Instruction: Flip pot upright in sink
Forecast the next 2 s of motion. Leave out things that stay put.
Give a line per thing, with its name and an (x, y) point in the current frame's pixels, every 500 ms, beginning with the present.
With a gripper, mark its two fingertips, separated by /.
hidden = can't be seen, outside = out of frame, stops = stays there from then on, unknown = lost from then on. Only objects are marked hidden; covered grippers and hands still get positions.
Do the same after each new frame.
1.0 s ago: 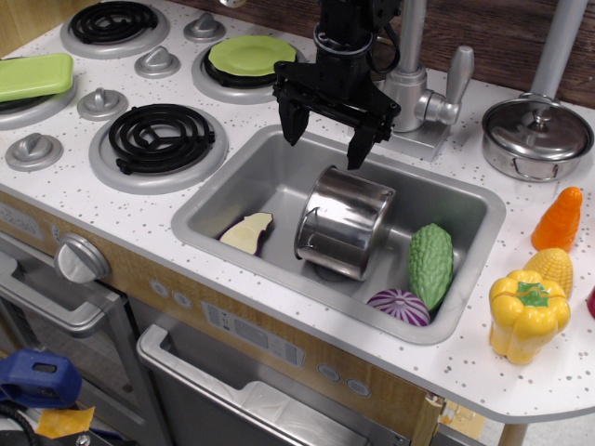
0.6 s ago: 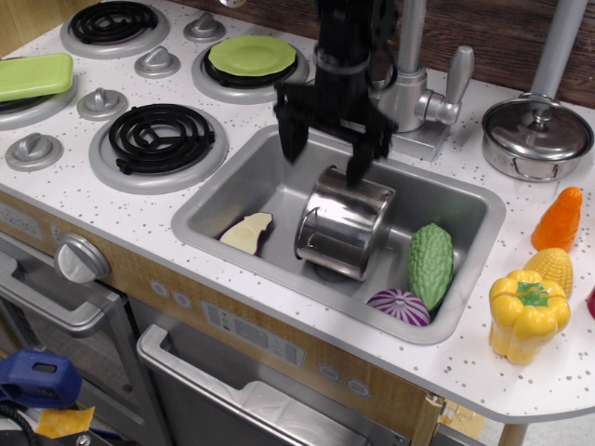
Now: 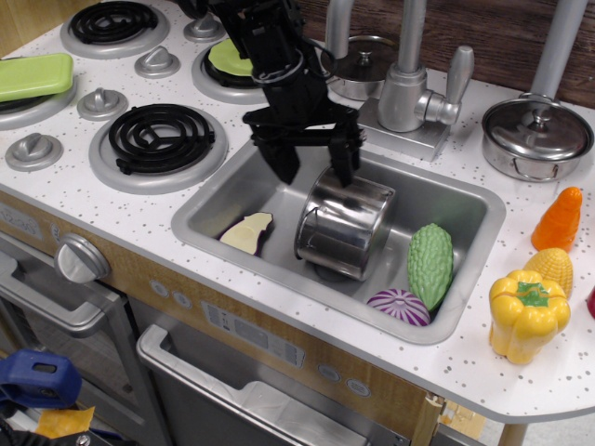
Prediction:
small steel pot: (344, 223) (344, 223) (346, 225) (342, 227) (316, 226)
black robot gripper: (288, 183)/(347, 185) (289, 189)/(345, 174) (316, 214)/(375, 199) (336, 220)/(383, 214) (347, 221)/(370, 229)

